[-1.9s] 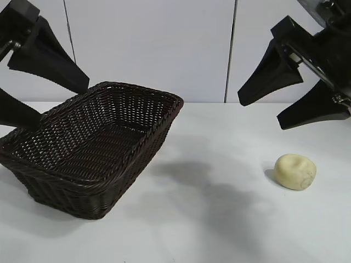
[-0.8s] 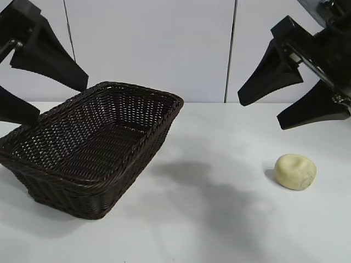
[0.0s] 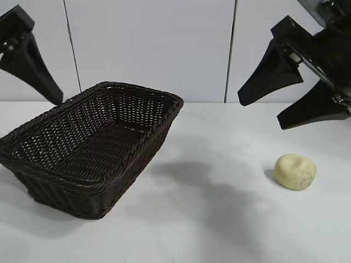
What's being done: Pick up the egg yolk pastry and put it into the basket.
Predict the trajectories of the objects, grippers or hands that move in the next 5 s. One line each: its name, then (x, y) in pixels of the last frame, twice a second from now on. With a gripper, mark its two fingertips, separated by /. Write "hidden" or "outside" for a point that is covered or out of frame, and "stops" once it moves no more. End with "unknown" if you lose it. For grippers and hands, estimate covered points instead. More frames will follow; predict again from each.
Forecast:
dark wicker basket: (91, 149) (91, 149) (91, 149) (91, 149) (91, 149) (91, 149) (102, 150) (107, 151) (114, 146) (123, 138) (121, 146)
left gripper: (60, 101)/(0, 148) (68, 115)/(2, 165) (70, 131)/(6, 181) (68, 147)/(10, 197) (63, 158)/(14, 202) (58, 165)/(18, 199) (49, 171)/(30, 189) (39, 172)/(32, 183) (42, 153)/(33, 161) (43, 129)/(30, 131) (39, 128)/(24, 129)

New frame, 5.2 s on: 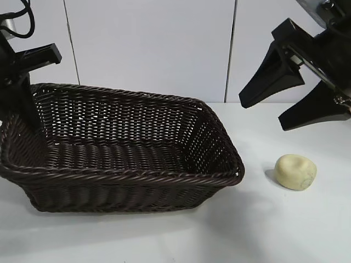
dark wicker basket: (120, 151) (131, 146) (135, 155) (140, 163) stops
left gripper: (38, 130)/(23, 131) (56, 118)/(40, 114) (67, 126)/(44, 126) (78, 135)/(48, 137) (62, 123)/(25, 132) (20, 98)/(5, 106) outside outside outside outside outside

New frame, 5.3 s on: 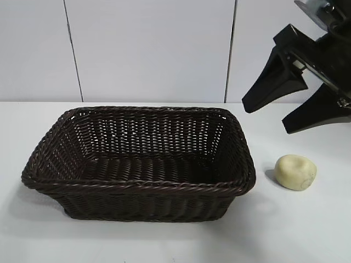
pale yellow egg yolk pastry: (295, 172) (295, 172) (295, 172) (295, 172) (296, 172) (300, 165) (309, 120) (273, 88) (195, 82) (160, 110) (157, 143)
right gripper: (245, 107)/(285, 128) (259, 115)/(302, 132) (284, 130)/(331, 138) (299, 147)/(347, 151) (300, 164)/(326, 165) (304, 168)/(317, 165) (311, 122)/(325, 119) (275, 90)/(290, 88) (198, 86)/(213, 84) (163, 115)/(176, 113) (151, 135)/(172, 136)

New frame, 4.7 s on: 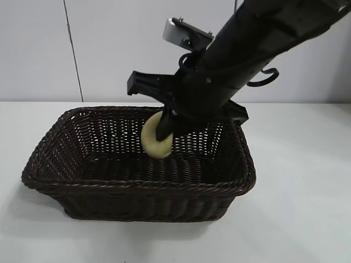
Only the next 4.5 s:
pale yellow egg yolk pastry: (157, 135) (157, 149) (158, 162) (158, 166) stops
right gripper: (160, 139)/(172, 138) (145, 132)/(172, 136) (130, 125)/(172, 134) (134, 94)/(182, 103) (227, 93)/(272, 97) (315, 95)/(349, 96) outside outside outside outside

